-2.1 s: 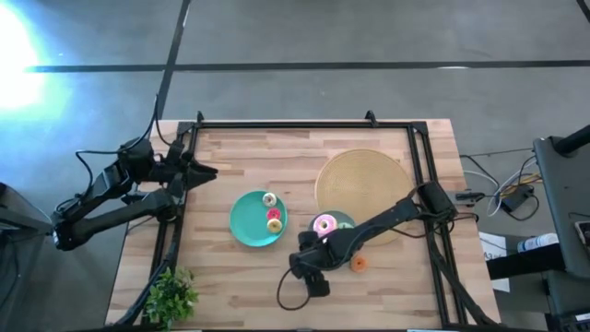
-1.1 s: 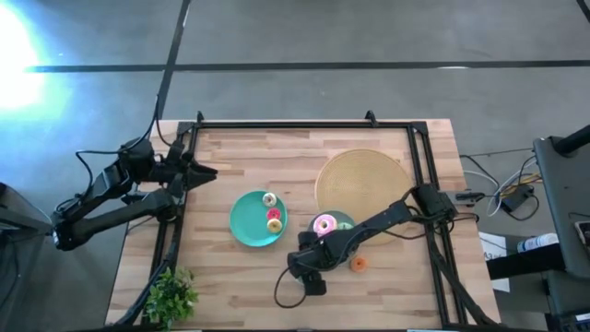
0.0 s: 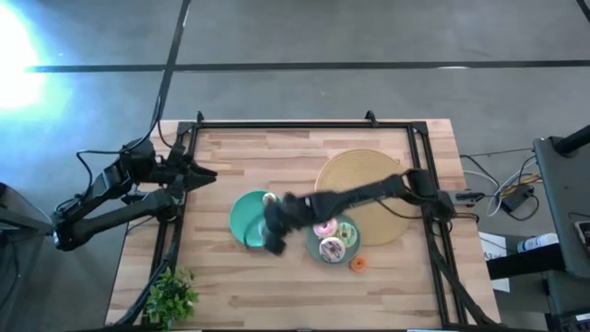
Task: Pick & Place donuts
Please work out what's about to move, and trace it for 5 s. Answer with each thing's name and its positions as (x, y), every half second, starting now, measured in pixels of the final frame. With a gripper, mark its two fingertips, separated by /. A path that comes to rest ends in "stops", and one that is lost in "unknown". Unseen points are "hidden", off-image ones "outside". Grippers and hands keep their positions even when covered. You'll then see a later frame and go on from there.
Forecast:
small blue donut: (265, 228) (261, 219) (258, 211) (255, 203) stops
small orange donut with pink icing: (359, 264) (359, 264) (359, 264) (359, 264) (359, 264) hidden (359, 264) (359, 264) hidden hidden (342, 214)
robot's left gripper: (219, 175)/(219, 178) (217, 174)/(216, 178) (212, 175)/(211, 179) (212, 176)/(212, 179) (221, 180)/(221, 183) (225, 174)/(224, 175) (226, 167)/(227, 168) (229, 167)/(230, 168) (230, 167)/(231, 168) stops
robot's right gripper: (270, 229)/(270, 229) (257, 206)/(258, 206) (253, 205)/(256, 201) (256, 199)/(262, 189) (302, 219)/(307, 211) (352, 258)/(357, 248) (363, 278)/(366, 266) (357, 276)/(359, 266) (354, 270)/(355, 263) (355, 269)/(355, 269) (345, 234)/(345, 234)

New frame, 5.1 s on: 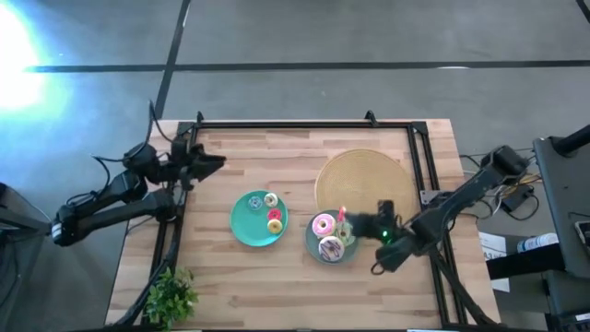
small orange donut with pink icing: (342, 214) (315, 188) (288, 162) (272, 146) (271, 143) (271, 143) (271, 143) (270, 142) (271, 143) (256, 171) (249, 194)
robot's left gripper: (230, 160)/(229, 163) (236, 157)/(236, 162) (247, 157)/(249, 165) (248, 151)/(252, 159) (256, 154)/(260, 161) (262, 148)/(267, 155) (265, 144)/(270, 151) (263, 140)/(267, 145) (266, 143)/(266, 143) (250, 163)/(250, 163) (247, 208)/(247, 208)
robot's right gripper: (345, 216)/(345, 216) (316, 172)/(316, 172) (289, 155)/(289, 155) (277, 145)/(277, 145) (277, 142)/(277, 142) (277, 142)/(277, 142) (276, 143)/(276, 143) (276, 143)/(276, 143) (277, 142)/(279, 145) (289, 150)/(296, 151) (292, 151)/(299, 151)

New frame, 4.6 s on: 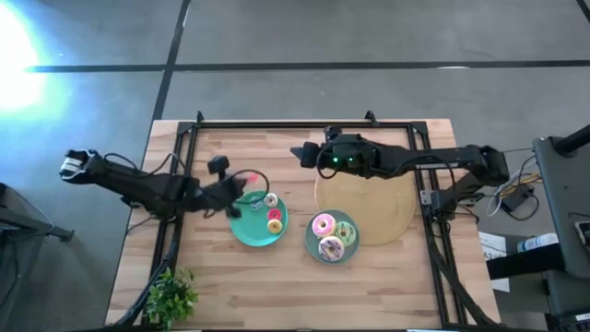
small orange donut with pink icing: (252, 178) (249, 197) (246, 214) (246, 217) stops
robot's left gripper: (248, 177)/(248, 177) (246, 209)/(246, 209) (245, 213)/(245, 213) (243, 221)/(243, 225) (242, 220)/(242, 226) (236, 211)/(237, 217) (243, 215)/(243, 218) (239, 205)/(237, 211) (234, 205)/(232, 210) (236, 209)/(234, 213) (232, 203)/(230, 207)
robot's right gripper: (292, 149)/(298, 150) (292, 151)/(299, 152) (291, 152)/(298, 152) (292, 151)/(299, 151) (292, 153)/(298, 152) (317, 154)/(321, 146) (356, 174)/(359, 166) (373, 177)/(375, 169) (371, 181)/(373, 173) (368, 190)/(371, 181) (369, 197)/(372, 189)

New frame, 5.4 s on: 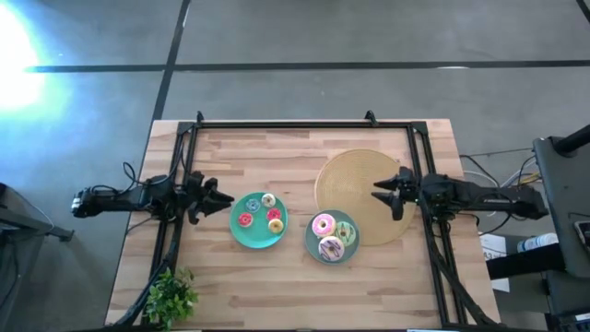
robot's right gripper: (371, 194)/(373, 186) (374, 184)/(374, 176) (374, 185)/(374, 177) (374, 185)/(374, 177) (374, 185)/(374, 177) (374, 185)/(374, 177) (374, 185)/(374, 177) (374, 185)/(374, 177) (374, 199)/(373, 188) (376, 211)/(373, 198) (376, 211)/(373, 198)

